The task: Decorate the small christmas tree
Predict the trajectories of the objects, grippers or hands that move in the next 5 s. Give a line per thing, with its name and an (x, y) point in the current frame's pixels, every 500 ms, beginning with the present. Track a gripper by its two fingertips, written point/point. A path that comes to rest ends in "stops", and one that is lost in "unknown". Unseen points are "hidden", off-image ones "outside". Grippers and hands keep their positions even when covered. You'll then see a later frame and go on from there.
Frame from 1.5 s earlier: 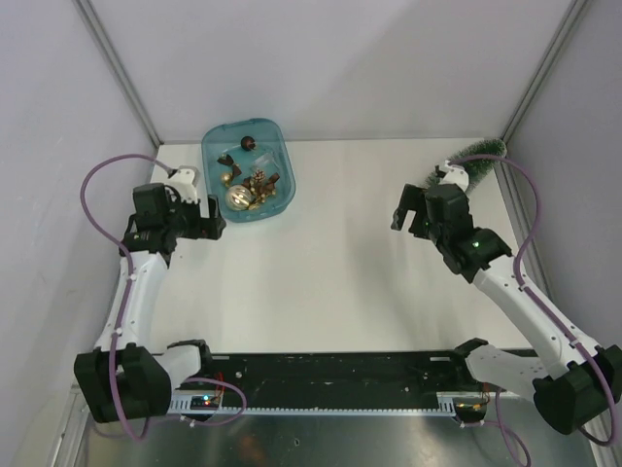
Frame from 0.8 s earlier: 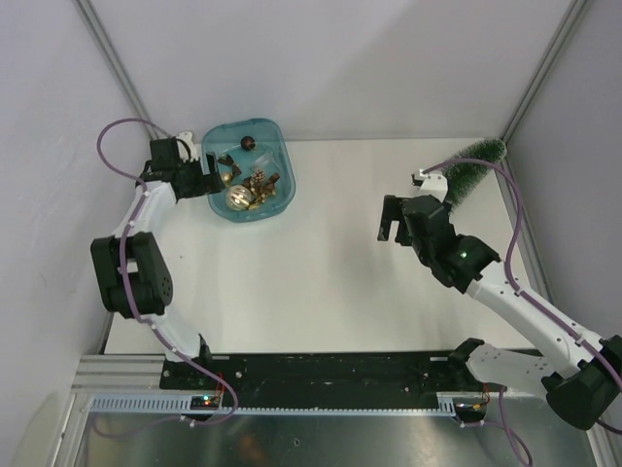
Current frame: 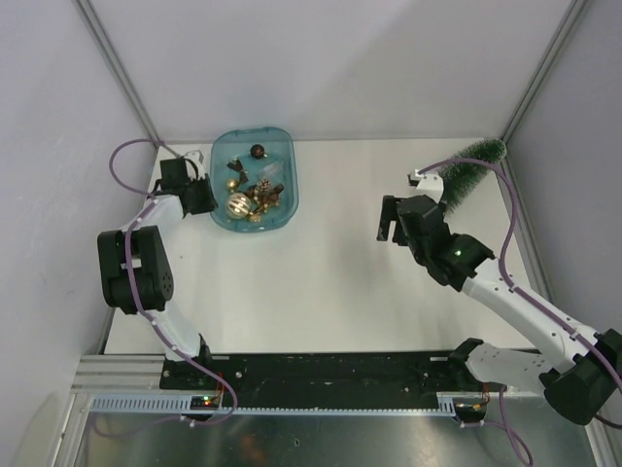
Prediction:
teal tub of ornaments: (254, 179) (254, 180) (254, 180) (255, 181) (255, 181) (256, 183) (259, 186) (264, 196) stops
small green christmas tree: (461, 175) (460, 176) (459, 177) (456, 178) (448, 181) (415, 188) (364, 198) (351, 190) (354, 212) (357, 221) (352, 204)
wire light string with clear battery box: (272, 170) (273, 172) (274, 173) (275, 174) (275, 174) (276, 175) (277, 176) (282, 185) stops
robot's left gripper: (212, 207)/(217, 206) (203, 207)/(229, 207) (199, 197)/(227, 196) (201, 195)/(228, 193) (203, 197)/(230, 195) (217, 216)/(237, 215) (222, 225)/(238, 226) (221, 236)/(238, 239) (209, 228)/(236, 236) (204, 221)/(232, 231) (204, 216)/(232, 225)
robot's right gripper: (384, 221)/(418, 222) (450, 205)/(478, 223) (466, 189)/(487, 210) (464, 161)/(479, 179) (455, 176)/(458, 178) (414, 188)/(414, 188) (366, 208)/(366, 208) (350, 215)/(350, 215) (353, 245)/(353, 245) (356, 258)/(357, 258) (355, 238)/(355, 238)

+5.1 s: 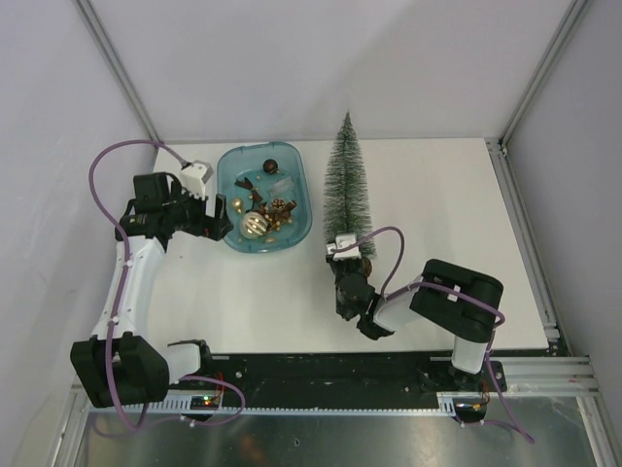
small green christmas tree: (348, 199) (347, 210) (353, 220) (380, 227) (373, 225) stops
robot's left gripper: (204, 216)/(233, 225) (204, 216)/(232, 226) (203, 215)/(232, 225) (203, 215)/(232, 225) (203, 217)/(232, 227) (226, 211)/(251, 223) (264, 179)/(284, 192) (275, 188)/(284, 195) (281, 184)/(281, 184) (266, 137)/(266, 137) (244, 105)/(244, 105)
robot's right gripper: (349, 236)/(349, 236) (343, 237)/(343, 237) (354, 254)/(354, 254) (357, 270)/(369, 269) (348, 283)/(374, 278) (349, 305)/(379, 291) (371, 287)/(394, 277) (382, 276)/(404, 268) (387, 271)/(402, 267) (390, 269)/(399, 266) (381, 269)/(389, 266)

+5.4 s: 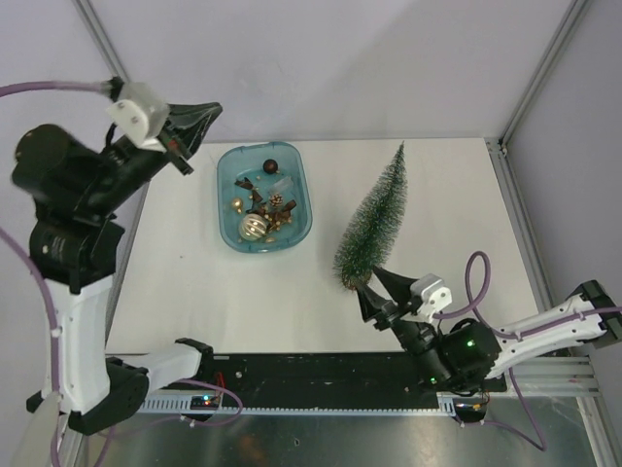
wire light string with clear battery box: (282, 186) (280, 187) (280, 187) (280, 187) (281, 193) (279, 217) (284, 226) (288, 229) (294, 241) (321, 247) (319, 220)
robot's left gripper: (221, 104)/(221, 104) (214, 125)/(214, 125) (219, 139)/(219, 139) (202, 116)/(240, 161) (210, 155)/(246, 191) (241, 174)/(269, 205) (275, 197)/(292, 225) (293, 197)/(293, 198) (288, 187)/(288, 187) (284, 217)/(288, 226) (282, 230)/(291, 253)
robot's right gripper: (354, 274)/(372, 264) (267, 235)/(294, 208) (238, 218)/(255, 192) (248, 201)/(248, 201) (259, 113)/(259, 113) (252, 73)/(252, 73) (248, 51)/(248, 51) (251, 37)/(251, 37) (311, 16)/(311, 16) (329, 16)/(329, 16) (278, 72)/(278, 72)

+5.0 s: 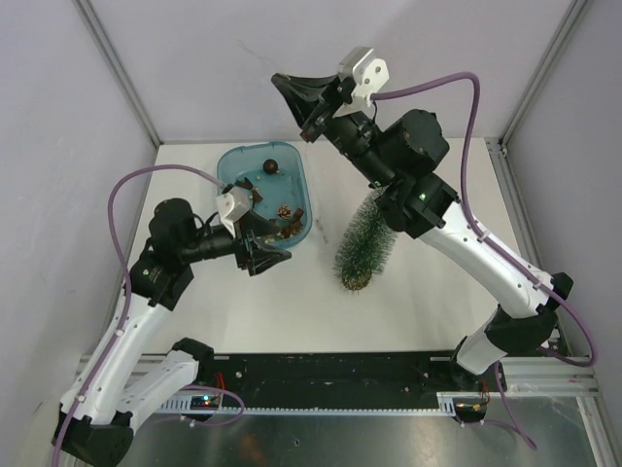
wire light string with clear battery box: (319, 220) (296, 285) (294, 287) (295, 293) (297, 286) stops
robot's left gripper: (282, 229)/(291, 253) (287, 219)/(300, 250) (296, 241)/(297, 244) (288, 257)/(290, 265) (268, 223)/(285, 258) (235, 174)/(270, 193) (266, 158)/(287, 177) (269, 149)/(269, 149) (265, 126)/(265, 126) (243, 111)/(243, 111) (229, 132)/(229, 132)
robot's right gripper: (278, 73)/(278, 73) (259, 92)/(259, 92) (264, 112)/(264, 112) (274, 125)/(274, 125) (274, 129)/(274, 129) (274, 133)/(274, 133) (279, 130)/(279, 130) (282, 136)/(282, 136) (254, 191)/(270, 162) (276, 211)/(293, 171) (336, 133)/(359, 97)

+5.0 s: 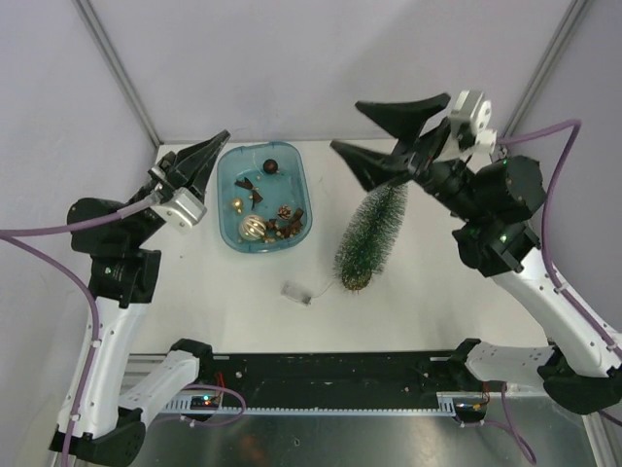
robot's left gripper: (229, 131)/(229, 131) (233, 139)/(233, 139) (238, 143)/(238, 143) (243, 147)/(243, 147) (240, 149)/(241, 150) (235, 161)/(263, 202) (242, 196)/(268, 236) (303, 242)/(306, 278) (337, 200)/(338, 227) (350, 172)/(348, 192) (352, 175)/(348, 189)
robot's right gripper: (335, 138)/(357, 102) (298, 122)/(315, 97) (290, 124)/(304, 100) (279, 125)/(284, 116) (282, 117)/(282, 117) (304, 72)/(304, 72) (295, 80)/(295, 80) (299, 74)/(299, 74) (319, 75)/(319, 75) (326, 77)/(326, 77) (331, 71)/(331, 71)

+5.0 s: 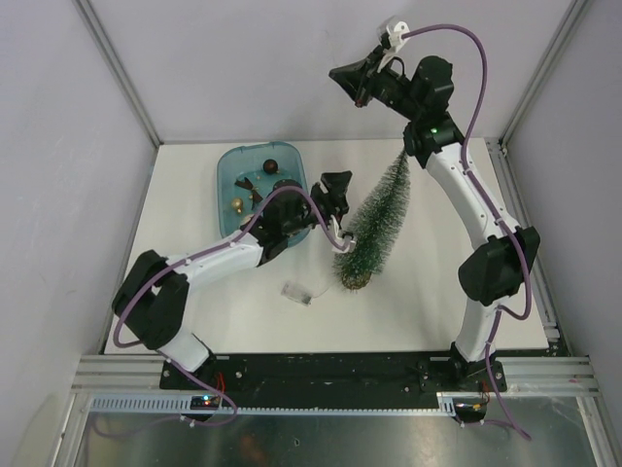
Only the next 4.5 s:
wire light string with clear battery box: (300, 289) (300, 289) (300, 289) (300, 289) (300, 289) (300, 289) (300, 289) (302, 288) (310, 285) (313, 285)
robot's left gripper: (352, 175)/(348, 189) (353, 172)/(353, 172) (304, 179)/(304, 179) (297, 161)/(297, 161) (318, 143)/(321, 170) (313, 147)/(317, 177) (302, 153)/(315, 189) (314, 171)/(327, 212) (314, 176)/(329, 217) (336, 191)/(345, 235)
robot's right gripper: (331, 71)/(331, 71) (335, 76)/(335, 76) (357, 76)/(357, 76) (362, 86)/(362, 86) (414, 101)/(414, 101) (511, 106)/(511, 106) (516, 146)/(516, 146) (555, 213)/(555, 213) (526, 255)/(526, 255) (494, 283)/(494, 283)

